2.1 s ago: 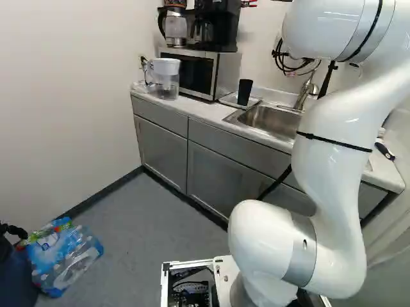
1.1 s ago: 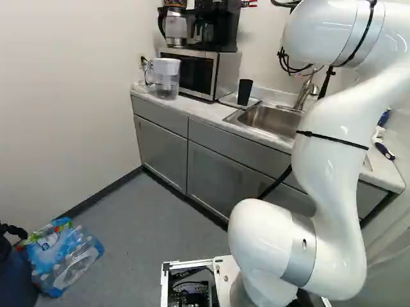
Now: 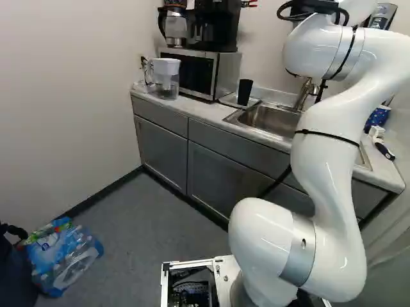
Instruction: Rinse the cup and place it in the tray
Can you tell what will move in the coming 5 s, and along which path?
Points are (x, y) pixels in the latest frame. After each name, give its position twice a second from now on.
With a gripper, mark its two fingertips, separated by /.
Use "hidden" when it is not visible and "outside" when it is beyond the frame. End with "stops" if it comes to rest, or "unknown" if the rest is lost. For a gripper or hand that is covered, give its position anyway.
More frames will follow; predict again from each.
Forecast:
black gripper with red tips: (290, 65)/(316, 74) (291, 66)/(317, 75) (291, 66)/(318, 75) (290, 66)/(318, 75) (289, 65)/(318, 74) (288, 66)/(318, 74) (287, 67)/(318, 75) (284, 70)/(317, 77) (281, 72)/(316, 80) (281, 76)/(316, 84) (282, 83)/(317, 91)

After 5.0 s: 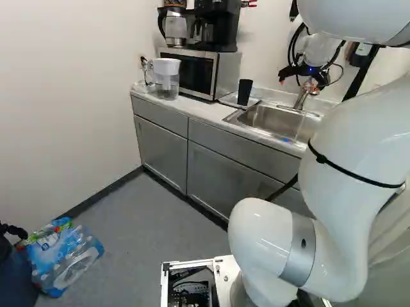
black gripper with red tips: (282, 83)/(317, 91) (284, 89)/(319, 97) (284, 91)/(320, 99) (284, 89)/(320, 97) (286, 77)/(322, 85) (292, 63)/(329, 68) (290, 60)/(326, 66) (289, 59)/(323, 65) (288, 59)/(321, 65) stops

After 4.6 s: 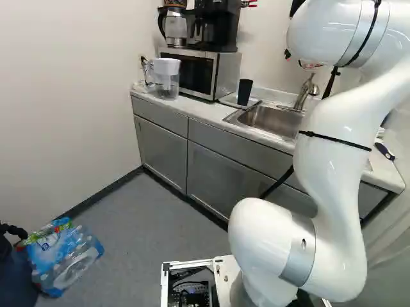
black gripper with red tips: (287, 59)/(318, 65) (288, 59)/(319, 65) (289, 58)/(319, 65) (289, 59)/(319, 66) (287, 60)/(317, 68) (286, 62)/(315, 70) (286, 62)/(315, 71) stops

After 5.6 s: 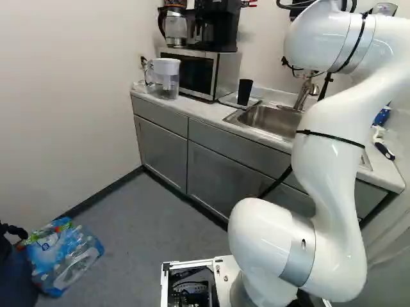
black gripper with red tips: (284, 64)/(313, 73) (283, 65)/(313, 73) (284, 63)/(313, 71) (281, 62)/(312, 70) (278, 62)/(311, 70) (276, 68)/(310, 76) (278, 76)/(313, 84) (281, 85)/(319, 94) (282, 91)/(320, 101) stops

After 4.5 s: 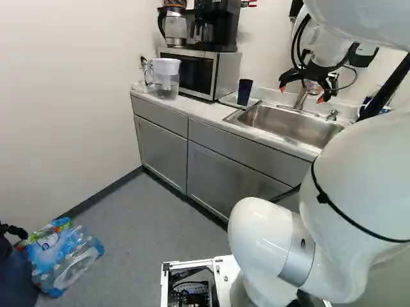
metal faucet lever: (309, 80) (307, 80) (304, 79) (290, 77) (268, 72) (258, 70) stops
black gripper with red tips: (282, 91)/(320, 101) (282, 91)/(320, 101) (282, 91)/(320, 101) (282, 91)/(320, 101) (282, 91)/(320, 101) (282, 91)/(319, 101) (282, 91)/(319, 102) (280, 93)/(317, 103) (276, 96)/(313, 105) (266, 101)/(300, 109) (253, 108)/(285, 116)

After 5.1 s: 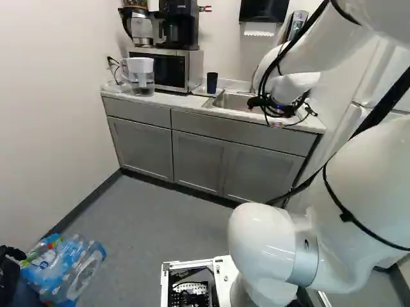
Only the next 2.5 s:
black gripper with red tips: (250, 109)/(282, 118) (236, 119)/(266, 129) (223, 129)/(253, 140) (215, 138)/(245, 149) (210, 144)/(241, 155) (209, 146)/(240, 158)

